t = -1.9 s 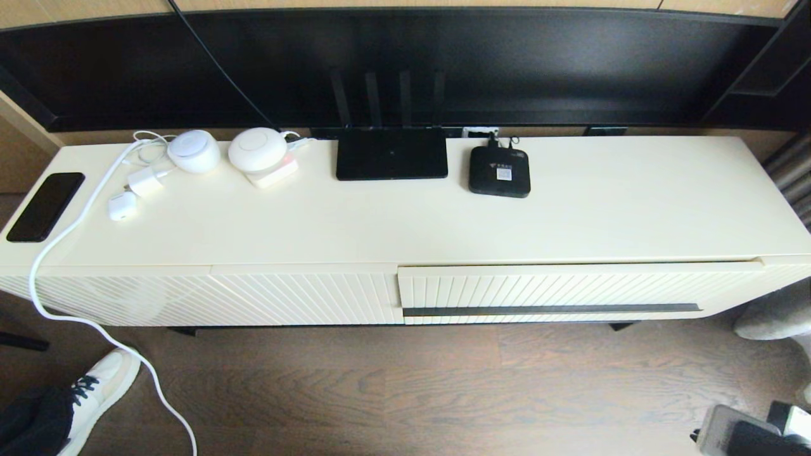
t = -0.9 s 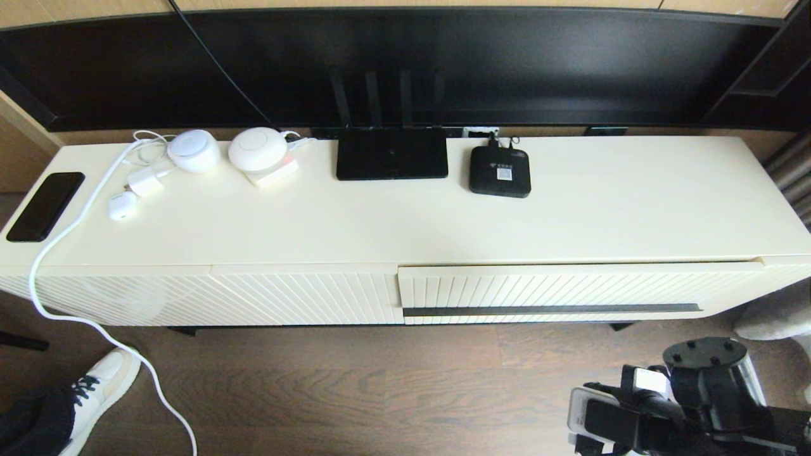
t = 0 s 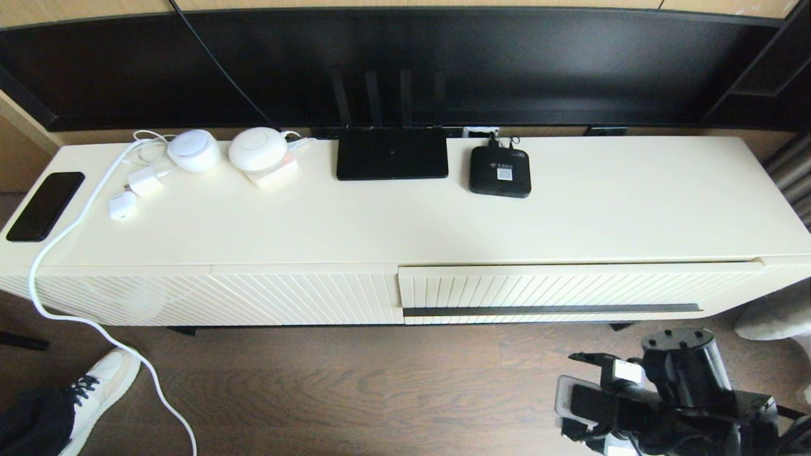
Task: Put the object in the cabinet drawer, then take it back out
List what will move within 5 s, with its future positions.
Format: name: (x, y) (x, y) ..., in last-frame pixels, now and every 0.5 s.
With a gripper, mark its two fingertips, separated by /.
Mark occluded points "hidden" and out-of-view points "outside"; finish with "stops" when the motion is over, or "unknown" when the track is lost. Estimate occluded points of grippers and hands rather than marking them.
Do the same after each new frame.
robot's right gripper: (564, 422)/(573, 361) (622, 449)/(614, 374) (603, 432)/(593, 359) (586, 423)/(577, 355) (568, 401)/(564, 338) (561, 392)/(557, 332) (556, 385)/(554, 327) (549, 375)/(548, 319) (547, 370)/(546, 314) (544, 369)/(544, 315) (547, 380)/(546, 325)

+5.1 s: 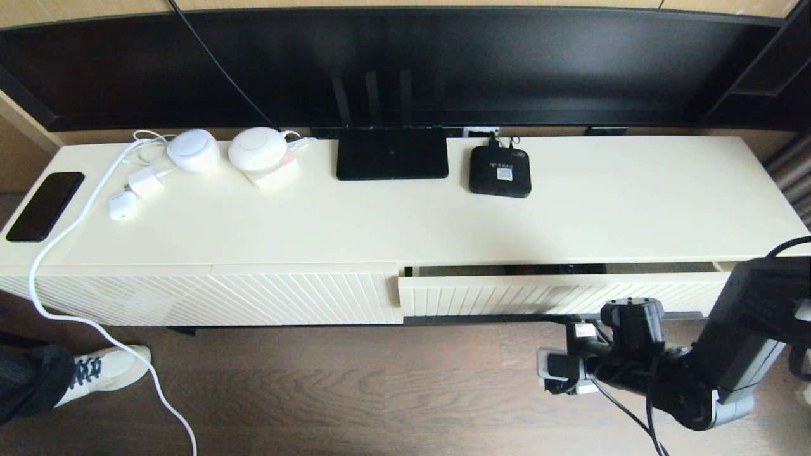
black organizer box: (554, 256) (557, 270) (560, 281) stops
robot's right gripper: (549, 383)/(547, 328) (565, 414)/(559, 353) (584, 419)/(579, 352) (631, 418)/(630, 382) (674, 362)/(675, 360) (663, 339)/(664, 339) (612, 302)/(613, 302) (590, 276)/(591, 276) (581, 271)/(582, 271) (575, 282)/(576, 282) (592, 309)/(593, 309)

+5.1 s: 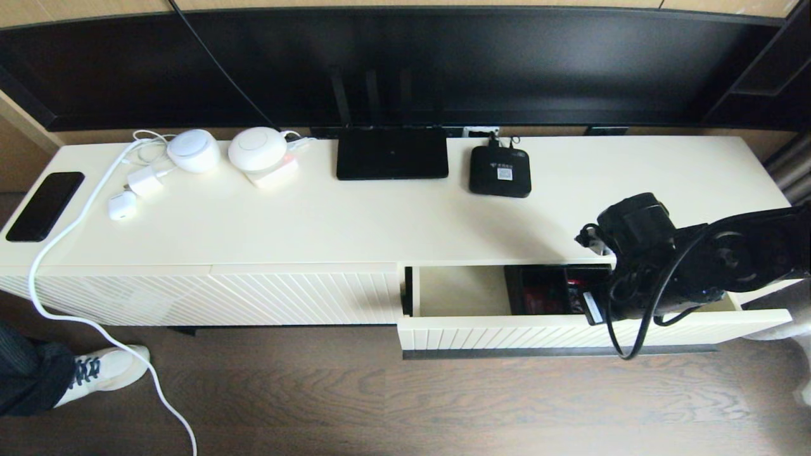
cream drawer with black handle: (580, 309) (582, 314) (584, 319) (587, 332) (590, 342) stops
black organizer box: (561, 284) (563, 293) (565, 303) (572, 328) (577, 343) stops
robot's right gripper: (593, 310)/(594, 310) (596, 326)/(597, 326) (595, 353)/(597, 353) (609, 386)/(610, 386) (614, 405)/(615, 405) (613, 349)/(615, 349) (586, 342)/(623, 342) (570, 359)/(625, 358) (560, 363)/(620, 360) (551, 365)/(612, 362) (546, 367)/(606, 364)

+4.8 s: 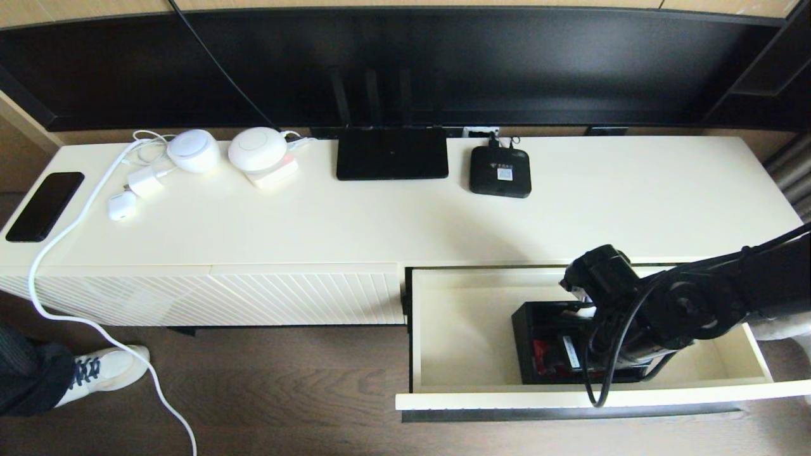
black organizer box: (577, 343) (577, 343) (577, 343) (577, 343) (577, 343) (577, 340) (582, 330) (591, 319) (602, 306) (615, 289) (628, 271)
robot's right gripper: (547, 364)/(607, 361) (544, 366)/(604, 362) (543, 367)/(603, 364) (549, 369)/(598, 366) (572, 367)/(574, 367) (576, 365)/(579, 365) (578, 353)/(581, 352) (587, 344)/(590, 344) (593, 331)/(596, 330) (614, 309)/(617, 309) (631, 267)/(635, 267)

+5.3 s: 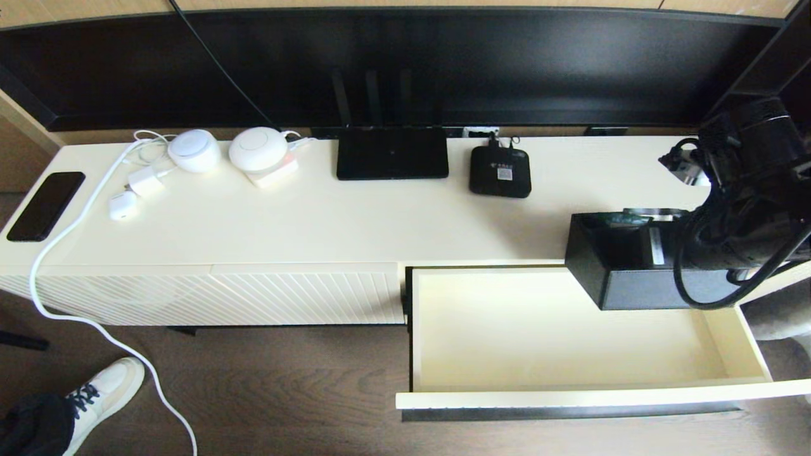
black organizer box: (639, 260) (645, 250) (641, 225) (628, 203) (622, 201) (617, 200) stops
robot's right gripper: (648, 250)/(652, 251) (652, 242)/(656, 242) (649, 220)/(653, 220) (627, 194)/(630, 194) (621, 195)/(624, 195) (616, 199)/(619, 199) (604, 200)/(632, 198) (620, 179)/(669, 172) (667, 281)/(668, 280) (632, 416)/(633, 414) (623, 447)/(623, 445)

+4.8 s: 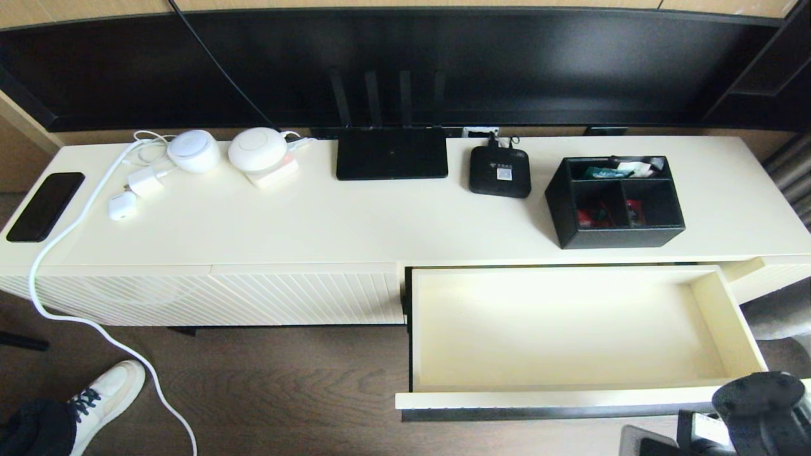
cream drawer with black handle: (590, 342) (587, 331) (584, 320) (579, 303) (575, 295) (573, 291) stops
robot's right gripper: (632, 447)/(632, 445) (599, 422)/(599, 420) (574, 363)/(574, 361) (561, 317)/(562, 316) (562, 298)/(563, 297) (553, 289)/(554, 288) (546, 287)/(547, 286) (566, 294)/(567, 293) (648, 292)/(649, 291) outside outside

